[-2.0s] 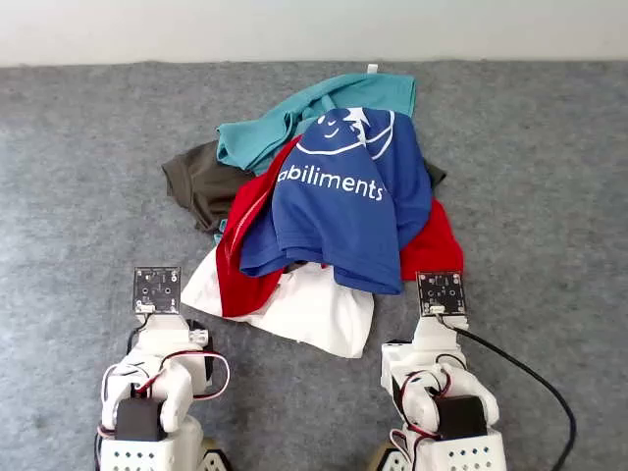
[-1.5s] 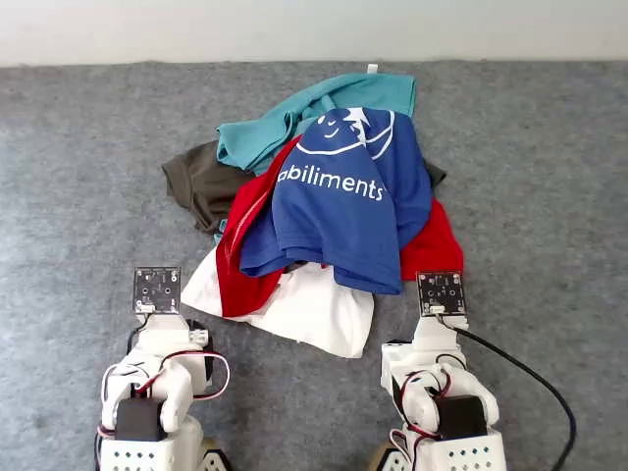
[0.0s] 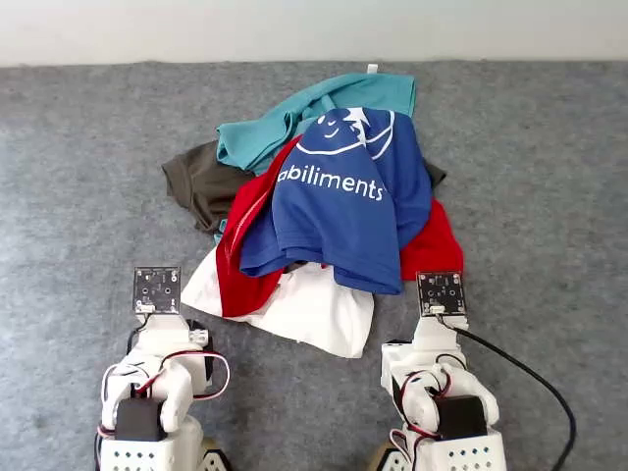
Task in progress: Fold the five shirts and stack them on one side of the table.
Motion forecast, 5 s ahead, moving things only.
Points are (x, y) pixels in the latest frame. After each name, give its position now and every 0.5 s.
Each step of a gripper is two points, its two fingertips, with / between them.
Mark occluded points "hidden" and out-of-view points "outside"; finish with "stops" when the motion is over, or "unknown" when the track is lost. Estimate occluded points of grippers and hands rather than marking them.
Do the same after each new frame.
blue printed shirt: (341, 200) (341, 200) (341, 200) (341, 200) (341, 200) (338, 199) (283, 168) (85, 193) (41, 223) (42, 250) (43, 267)
red shirt: (329, 231) (329, 231) (329, 231) (329, 231) (329, 231) (329, 231) (279, 209) (94, 248) (46, 276) (39, 297) (35, 310)
teal shirt: (316, 137) (316, 137) (316, 137) (316, 137) (316, 137) (316, 137) (289, 130) (135, 172) (87, 188) (73, 196) (65, 200)
dark brown shirt: (286, 192) (286, 192) (286, 192) (286, 192) (286, 192) (286, 192) (238, 188) hidden hidden hidden hidden
left gripper: (182, 326)/(192, 324) (178, 323)/(188, 323) (174, 320)/(183, 322) (208, 278)/(241, 289) (246, 243)/(287, 262) (263, 237)/(278, 245) (191, 181)/(200, 184) outside outside outside outside

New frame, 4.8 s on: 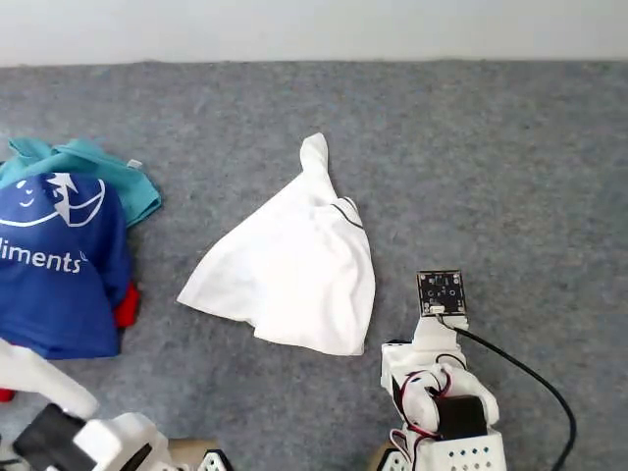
white printed shirt: (294, 265) (294, 265) (294, 265) (294, 265) (294, 265) (294, 265) (294, 265) (294, 264) (298, 257) (303, 250) (303, 249)
left gripper: outside (2, 275)/(29, 280) (40, 289)/(55, 291) (50, 298)/(62, 298) (23, 311)/(34, 311) (13, 323)/(24, 323) stops
right gripper: (408, 342)/(419, 341) (408, 342)/(419, 341) (381, 335)/(392, 332) (370, 260)/(380, 258) (339, 274)/(353, 266) (295, 313)/(315, 294) (268, 335)/(294, 309) (272, 331)/(295, 307) (284, 309)/(302, 289) (289, 299)/(309, 276) (289, 311)/(316, 280)

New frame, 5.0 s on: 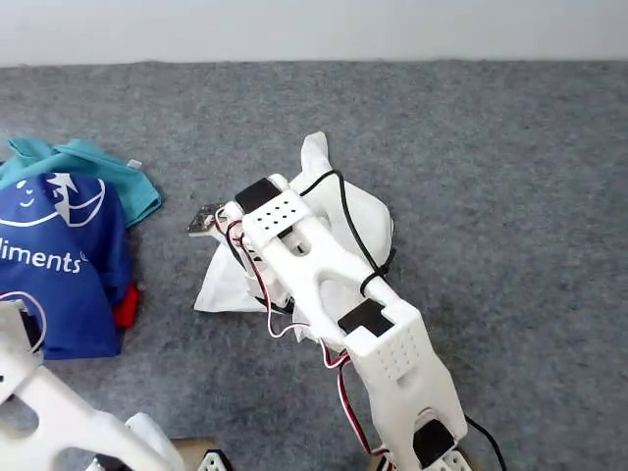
white printed shirt: (303, 249) (303, 249) (303, 249) (303, 249) (305, 248) (318, 246) (342, 247) (357, 261) (363, 267) (367, 271) (369, 271)
left gripper: (12, 328)/(23, 328) (12, 328)/(23, 328) (12, 328)/(23, 328) (12, 328)/(23, 328) (27, 322)/(39, 322) (91, 308)/(104, 309) (172, 295)/(192, 301) (195, 296)/(220, 306) (209, 272)/(233, 280) (238, 238)/(265, 245) (249, 244)/(280, 253)
right gripper: (289, 311)/(316, 280) (287, 303)/(315, 272) (287, 303)/(316, 271) (291, 311)/(308, 291) (339, 257)/(349, 249) (430, 208)/(440, 206) (515, 251)/(524, 252) (535, 318)/(545, 319) (544, 331)/(553, 332) (511, 317)/(521, 318) (495, 310)/(505, 310)

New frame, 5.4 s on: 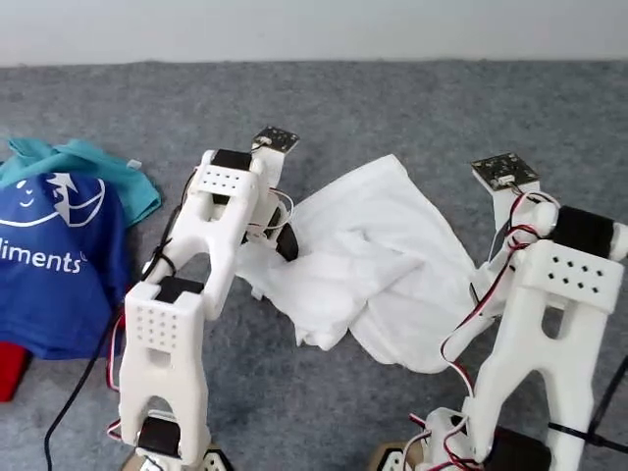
white printed shirt: (371, 271) (349, 269) (322, 278) (313, 292) (311, 295) (310, 295) (310, 295) (310, 296) (310, 292) (312, 263) (324, 221)
left gripper: (257, 248)/(292, 259) (237, 257)/(246, 261) (218, 282)/(227, 286) (212, 297)/(235, 303) (228, 252)/(256, 258) (248, 200)/(277, 206) (257, 196)/(285, 204) (261, 201)/(284, 209) (268, 196)/(277, 200) (239, 140)/(248, 144) (160, 88)/(176, 93)
right gripper: (483, 304)/(493, 304) (483, 304)/(493, 304) (487, 275)/(496, 275) (474, 275)/(483, 274) (468, 282)/(478, 281) (465, 289)/(475, 288) (461, 287)/(471, 287) (461, 287)/(471, 287) (464, 280)/(474, 279) (488, 233)/(498, 232) (551, 146)/(557, 144)

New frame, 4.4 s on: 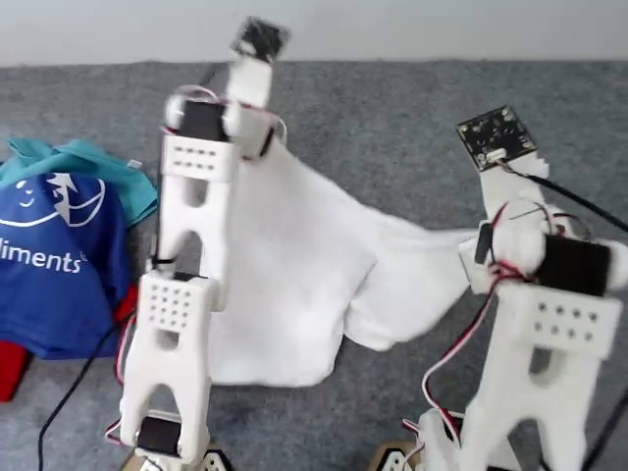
white printed shirt: (310, 271) (322, 230) (334, 188) (337, 193) (335, 229) (334, 267) (337, 277) (332, 260) (327, 254) (325, 257) (324, 259)
left gripper: (254, 150)/(263, 154) (176, 98)/(190, 103) (98, 46)/(117, 52) outside outside outside (59, 209)/(67, 211) (132, 157)/(143, 157) (156, 150)/(167, 151) (160, 175)/(170, 176) (164, 199)/(174, 202)
right gripper: (476, 250)/(486, 249) (538, 163)/(545, 162) (601, 76)/(604, 74) outside outside outside (575, 108)/(588, 101) (530, 91)/(541, 85) (488, 97)/(498, 91) (468, 124)/(478, 119) (448, 152)/(457, 147)

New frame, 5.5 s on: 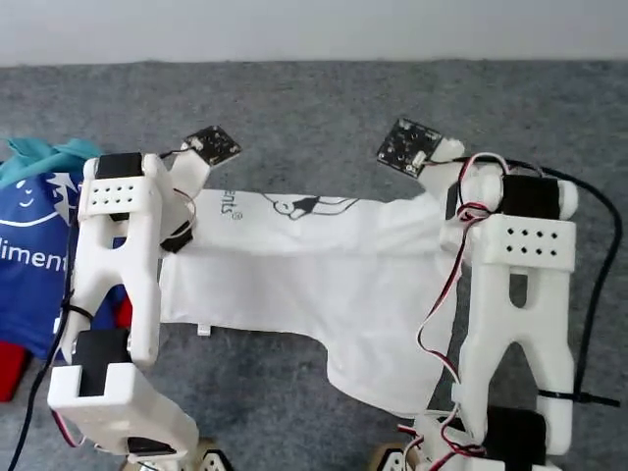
white printed shirt: (328, 278) (329, 284) (327, 290) stops
left gripper: (162, 246)/(171, 250) (163, 274)/(172, 278) (165, 292)/(175, 297) (154, 283)/(171, 290) (142, 273)/(168, 283) (146, 262)/(171, 266) (151, 271)/(174, 274) (154, 256)/(167, 257) (229, 269)/(240, 275) (357, 345)/(365, 355) (378, 353)/(385, 364)
right gripper: (446, 239)/(455, 235) (441, 306)/(450, 302) (438, 349)/(447, 345) (435, 338)/(453, 329) (432, 327)/(459, 313) (425, 309)/(454, 298) (422, 306)/(450, 297) (438, 303)/(464, 297) (491, 328)/(511, 328) (529, 367)/(546, 371) (523, 375)/(540, 379)

